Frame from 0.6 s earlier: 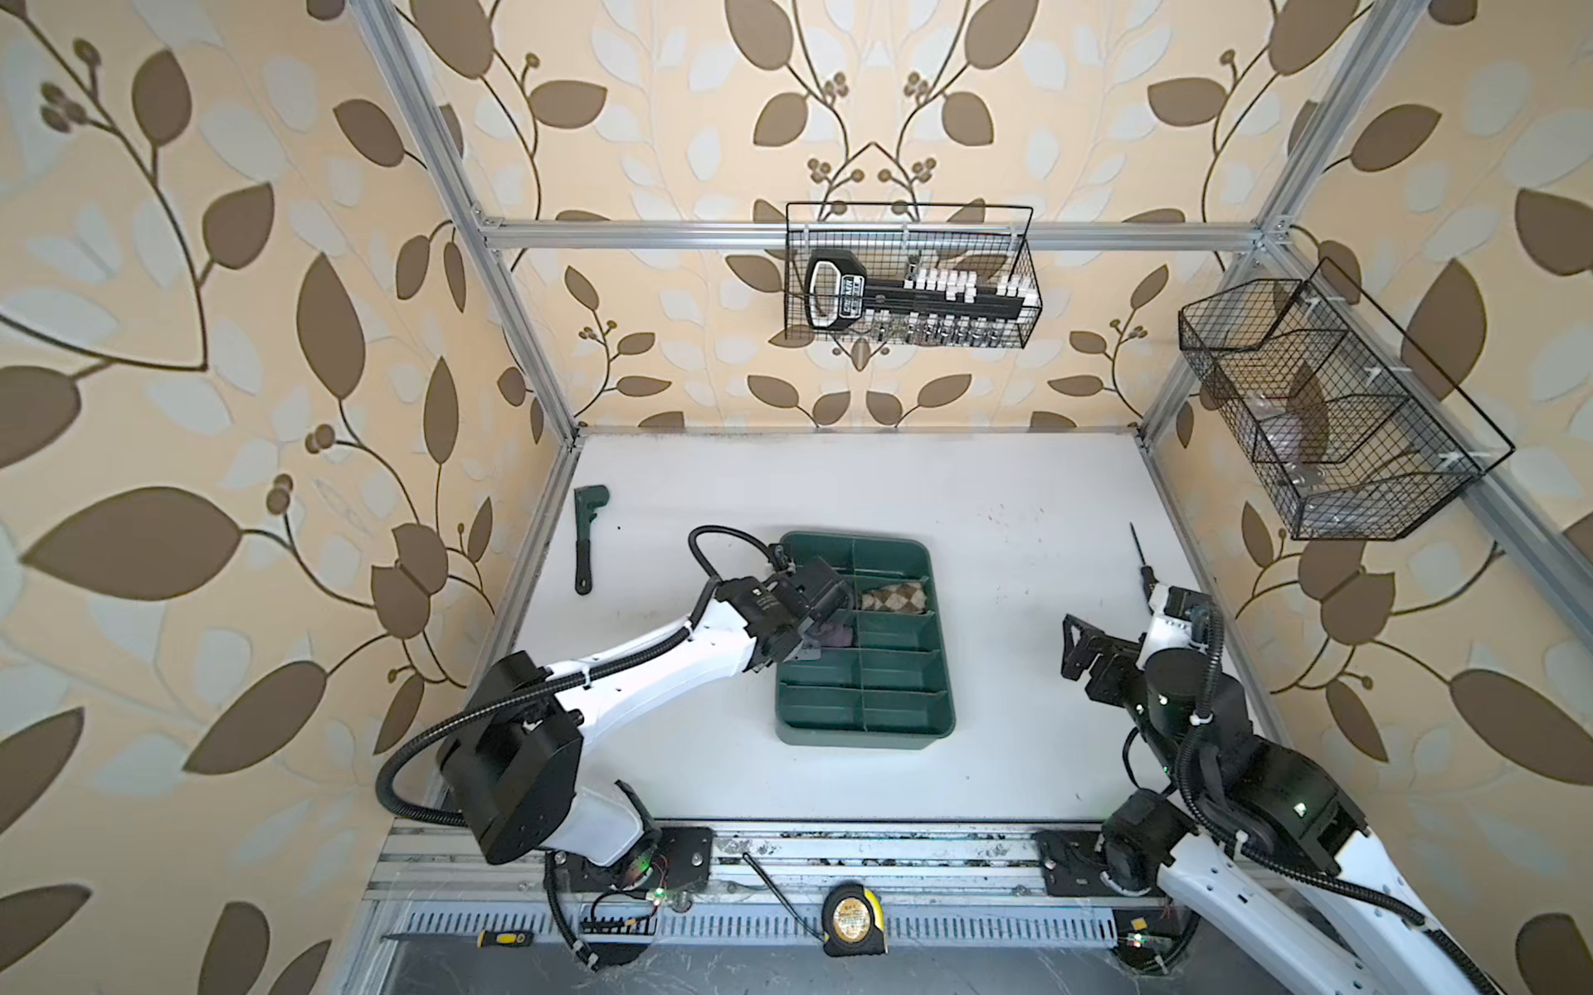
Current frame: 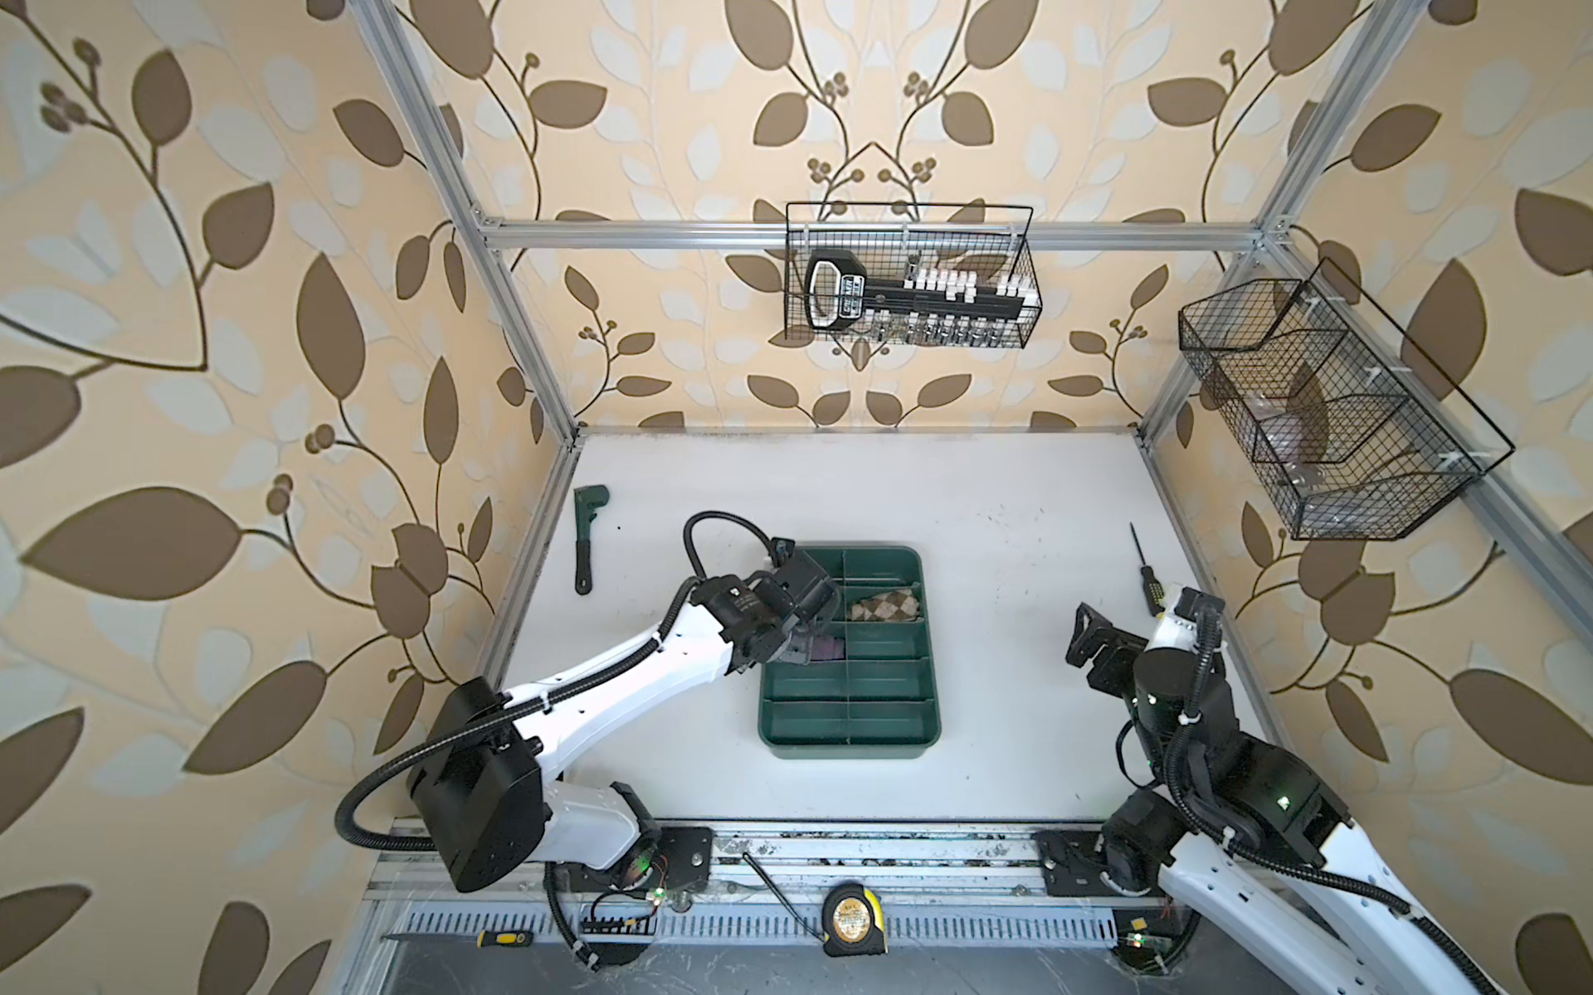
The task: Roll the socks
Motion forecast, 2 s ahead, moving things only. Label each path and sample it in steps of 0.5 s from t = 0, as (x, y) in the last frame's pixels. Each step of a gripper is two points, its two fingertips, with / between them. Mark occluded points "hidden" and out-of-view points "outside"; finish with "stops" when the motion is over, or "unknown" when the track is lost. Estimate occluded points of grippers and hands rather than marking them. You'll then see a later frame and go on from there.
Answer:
left gripper: (811, 639)/(801, 649) (558, 537)/(650, 517) (570, 604)/(637, 587) (625, 585)/(689, 580) (625, 585)/(692, 580)
right gripper: (1083, 604)/(1142, 637) (1060, 575)/(1147, 577) (1080, 599)/(1150, 614) (1045, 587)/(1113, 595) (1038, 577)/(1113, 582)

